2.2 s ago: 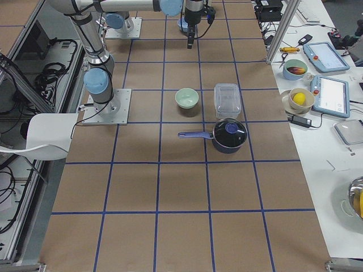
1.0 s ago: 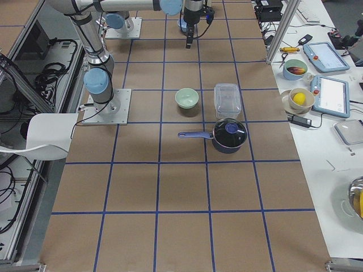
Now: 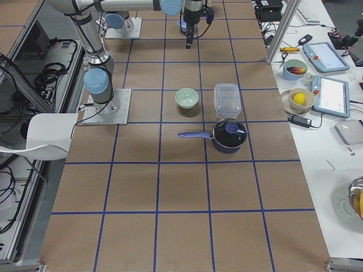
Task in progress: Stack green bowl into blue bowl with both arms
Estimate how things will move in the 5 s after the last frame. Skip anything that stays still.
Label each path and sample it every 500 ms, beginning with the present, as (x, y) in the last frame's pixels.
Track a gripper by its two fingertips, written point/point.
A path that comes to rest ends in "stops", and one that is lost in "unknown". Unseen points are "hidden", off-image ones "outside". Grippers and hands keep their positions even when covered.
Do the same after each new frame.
blue bowl: (187, 25) (187, 25) (187, 25) (187, 25) (187, 25) (187, 25) (189, 24) (195, 21) (198, 31) (201, 44) (200, 53)
robot's left gripper: outside/(188, 1) outside/(189, 2) outside/(192, 7) (188, 8)/(189, 14) (187, 12)/(189, 18) (185, 17)/(186, 21) (186, 19)/(186, 19) (193, 13)/(193, 13) (198, 24)/(198, 24) (198, 39)/(199, 40) (197, 48)/(197, 48)

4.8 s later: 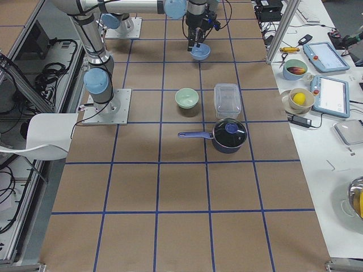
green bowl: (187, 98) (187, 98) (187, 98) (187, 98) (187, 98) (187, 98) (188, 97) (190, 95) (192, 93) (197, 76) (203, 58)
robot's left gripper: (197, 46)/(198, 47) (197, 50)/(197, 50) (200, 43)/(201, 47) (205, 17)/(205, 25) (204, 4)/(204, 12) (203, 3)/(204, 11) (203, 3)/(203, 11) (202, 2)/(203, 10) outside/(201, 7) outside/(200, 4) outside/(198, 5)
robot's right gripper: (190, 40)/(189, 51) (190, 40)/(189, 51) (190, 41)/(190, 51) (193, 49)/(193, 59) (198, 66)/(197, 75) (190, 84)/(189, 92) (187, 88)/(185, 96) (186, 93)/(186, 95) (193, 86)/(193, 87) (205, 61)/(205, 61) (207, 45)/(207, 46)

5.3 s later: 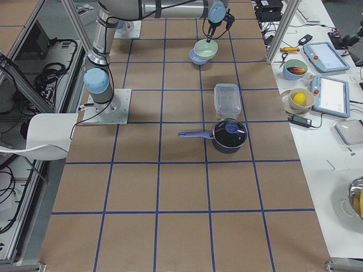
green bowl: (205, 49) (202, 49) (200, 50) (200, 52) stops
robot's left gripper: outside/(198, 5) outside/(197, 7) outside/(197, 7) outside/(197, 7) outside/(198, 7) outside/(199, 7) outside/(192, 5) outside/(188, 4) outside/(188, 2) outside/(191, 1) outside/(191, 1)
robot's right gripper: (208, 42)/(208, 42) (204, 42)/(204, 42) (200, 43)/(200, 43) (199, 43)/(199, 45) (203, 38)/(200, 44) (207, 36)/(206, 44) (203, 37)/(204, 47) (196, 36)/(196, 47) (194, 34)/(192, 44) (192, 34)/(190, 45) (191, 35)/(189, 46)

